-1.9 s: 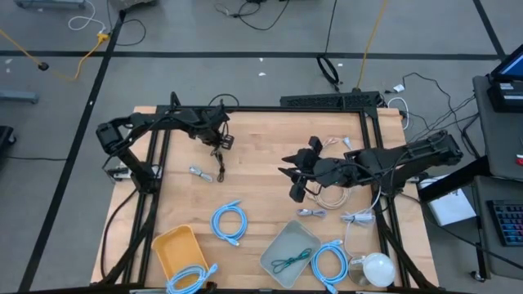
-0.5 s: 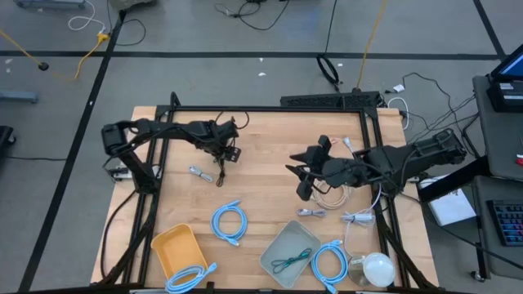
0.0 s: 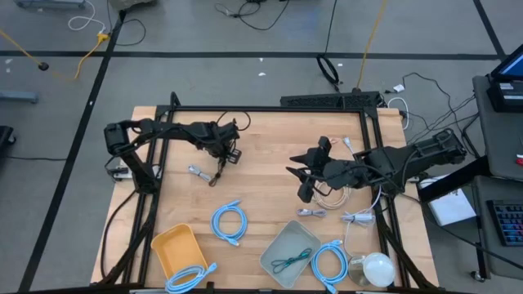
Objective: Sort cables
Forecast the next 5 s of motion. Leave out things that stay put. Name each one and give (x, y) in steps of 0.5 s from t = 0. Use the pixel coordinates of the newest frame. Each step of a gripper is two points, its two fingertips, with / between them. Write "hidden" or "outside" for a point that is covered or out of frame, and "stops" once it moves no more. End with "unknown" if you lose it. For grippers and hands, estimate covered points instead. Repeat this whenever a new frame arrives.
black bundled cable: (222, 161) (223, 157) hidden hidden (266, 232) (275, 241) (277, 242) (278, 240) (279, 241) (280, 241) (288, 246)
thin black bundled cable: (217, 174) (219, 170) (231, 173) (233, 177) stops
robot's left gripper: (224, 156)/(225, 156) (228, 151)/(228, 151) (233, 151)/(233, 151) (248, 198)/(249, 198) (269, 236)/(269, 236) (266, 250)/(266, 251) (274, 245)/(274, 245) (276, 247)/(276, 247) (287, 254)/(287, 254) (274, 243)/(274, 243) (284, 249)/(284, 249)
robot's right gripper: (286, 167)/(290, 159) (298, 155)/(303, 148) (300, 153)/(305, 145) (307, 149)/(312, 142) (300, 155)/(305, 148) (300, 153)/(304, 147) stops

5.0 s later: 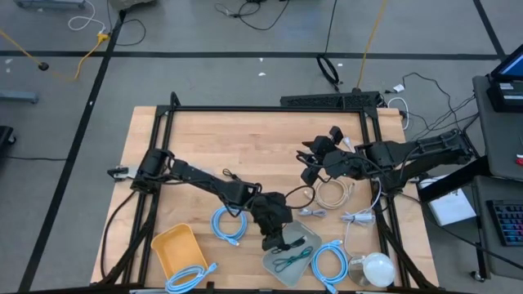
black bundled cable: (288, 246) (288, 247) (288, 259) (285, 262) stops
robot's left gripper: (284, 249)/(284, 249) (283, 249)/(283, 253) (277, 239)/(278, 247) (253, 198)/(254, 203) (230, 182)/(234, 191) (227, 178)/(231, 185) (201, 151)/(206, 159) (186, 144)/(188, 150) (191, 151)/(193, 158) stops
robot's right gripper: (297, 150)/(302, 144) (297, 150)/(302, 144) (297, 150)/(302, 144) (295, 156)/(300, 149) (284, 176)/(287, 170) (248, 183)/(251, 177) (245, 172)/(249, 167) (240, 177)/(244, 173) (237, 188)/(241, 184) (239, 188)/(240, 187) (240, 172)/(241, 171)

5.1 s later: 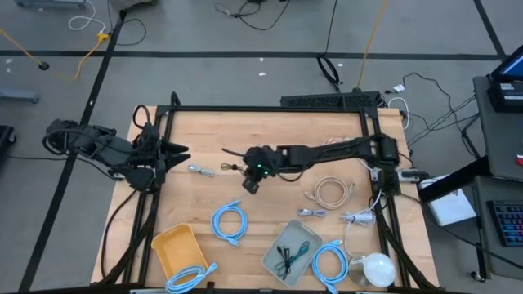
thin black bundled cable: (235, 169) (271, 197) (289, 232) (291, 256) (284, 257) (283, 252) (285, 248) (286, 243) stops
robot's left gripper: (190, 150)/(193, 156) (192, 152)/(194, 159) (197, 152)/(200, 158) (212, 157)/(217, 163) (232, 169)/(237, 175) (233, 172)/(238, 177) (234, 171)/(238, 176) (234, 171)/(238, 176) (223, 165)/(228, 171) (238, 157)/(241, 164) (236, 150)/(239, 157)
robot's right gripper: (245, 173)/(246, 171) (286, 197)/(286, 194) (306, 229)/(306, 226) (324, 242)/(323, 240) (303, 242)/(301, 239) (296, 243)/(294, 240) (295, 244)/(292, 240) (293, 242)/(289, 233) (304, 178)/(307, 170) (322, 177)/(326, 171) (325, 203)/(329, 198)

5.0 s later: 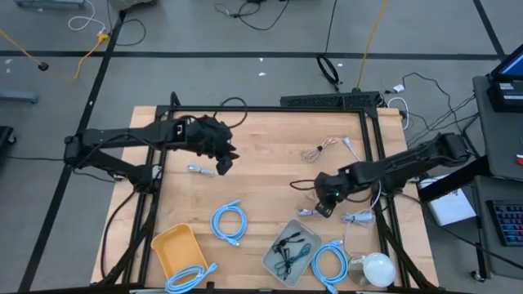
beige coiled cable: (330, 193) (330, 193) (320, 185) (311, 176) (300, 172) (286, 181) (275, 187) (277, 180) (279, 173) stops
robot's left gripper: (236, 150)/(239, 156) (237, 150)/(239, 157) (237, 151)/(239, 158) (237, 152)/(240, 159) (238, 157)/(240, 161) (228, 151)/(229, 152) (227, 158)/(228, 160) (255, 165)/(256, 164) (268, 160)/(269, 158) (259, 165)/(262, 165) (263, 165)/(265, 164)
robot's right gripper: (324, 204)/(328, 199) (323, 207)/(326, 201) (320, 206)/(323, 202) (313, 203)/(315, 201) (289, 191)/(290, 189) (274, 208)/(274, 207) (276, 204)/(276, 202) (275, 186)/(276, 185) stops

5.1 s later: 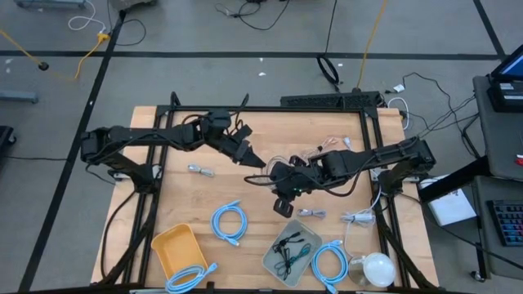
beige coiled cable: (279, 172) (279, 170) (279, 169) (278, 167) (276, 165) (245, 174) (203, 201) (196, 221) (188, 241) (182, 258) (177, 252)
robot's left gripper: (262, 168)/(264, 167) (260, 169)/(263, 168) (264, 166)/(266, 165) (269, 170)/(271, 168) (272, 169)/(272, 169) (243, 178)/(244, 178) (201, 209)/(201, 210) (193, 242)/(193, 244) (177, 262)/(177, 264) (175, 276)/(175, 278) (156, 268)/(155, 271)
robot's right gripper: (273, 189)/(273, 187) (274, 188)/(275, 186) (273, 188)/(274, 186) (271, 186)/(272, 184) (265, 188)/(267, 184) (264, 206)/(265, 198) (290, 202)/(291, 194) (287, 199)/(289, 192) (281, 200)/(282, 194) (279, 210)/(280, 203) (274, 204)/(274, 198)

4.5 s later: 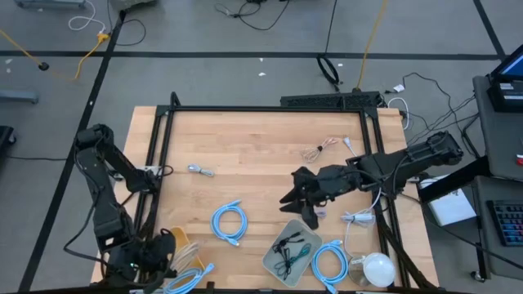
beige coiled cable: (182, 258) (177, 252) (175, 247) (180, 250) (185, 263) (187, 269) stops
robot's left gripper: (175, 276)/(175, 278) (156, 268)/(155, 271) (161, 264)/(160, 267) (166, 262)/(166, 265) (171, 275)/(170, 278) (174, 283)/(173, 286) (170, 280)/(169, 284) (169, 278)/(167, 286) (169, 266)/(167, 278) (174, 282)/(172, 292) (172, 272)/(171, 280)
robot's right gripper: (279, 210)/(280, 203) (274, 204)/(274, 198) (270, 194)/(272, 189) (266, 197)/(267, 193) (266, 198)/(266, 194) (266, 199)/(266, 195) (266, 201)/(266, 197) (266, 200)/(266, 195) stops

